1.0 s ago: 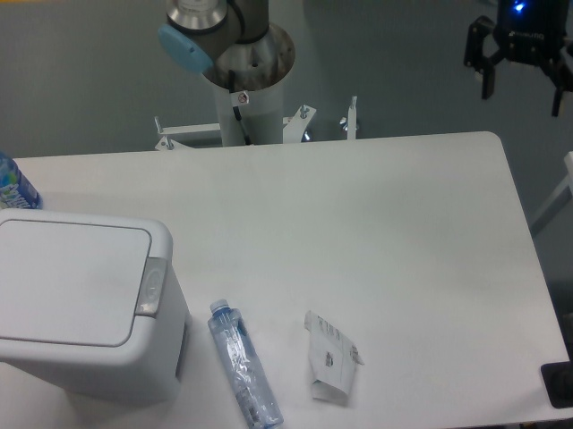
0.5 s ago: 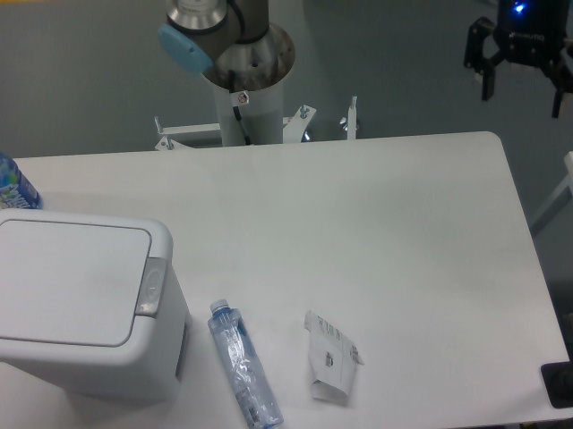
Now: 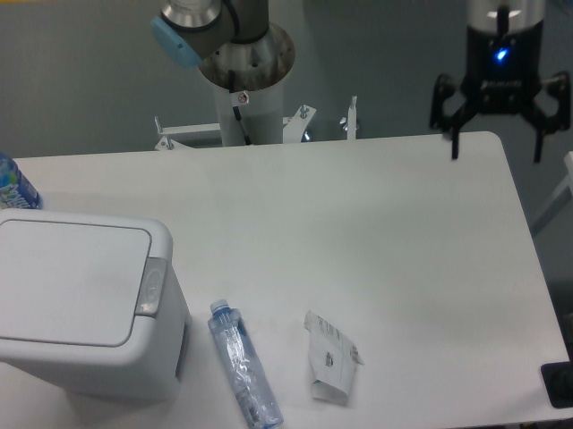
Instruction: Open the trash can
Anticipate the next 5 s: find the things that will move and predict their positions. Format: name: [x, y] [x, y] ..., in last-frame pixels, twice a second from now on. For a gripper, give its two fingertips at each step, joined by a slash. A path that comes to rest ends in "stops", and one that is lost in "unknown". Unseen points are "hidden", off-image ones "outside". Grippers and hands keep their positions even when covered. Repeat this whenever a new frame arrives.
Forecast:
gripper: [539, 154]/[461, 154] [458, 212]/[385, 217] [341, 280]/[271, 275] [293, 296]/[224, 288] [257, 305]/[188, 296] [240, 305]/[170, 295] [234, 306]/[165, 296] stops

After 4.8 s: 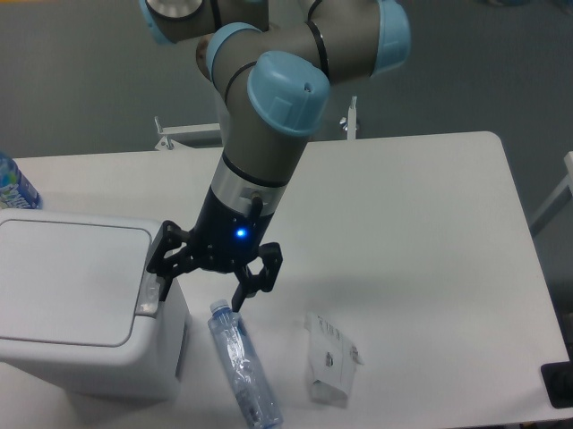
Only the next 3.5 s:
gripper: [233, 308]/[164, 297] [233, 309]/[164, 298] [232, 309]/[164, 298] [230, 311]/[162, 301] [229, 311]/[161, 301] [228, 310]/[159, 298] [316, 294]/[240, 286] [445, 248]/[371, 248]

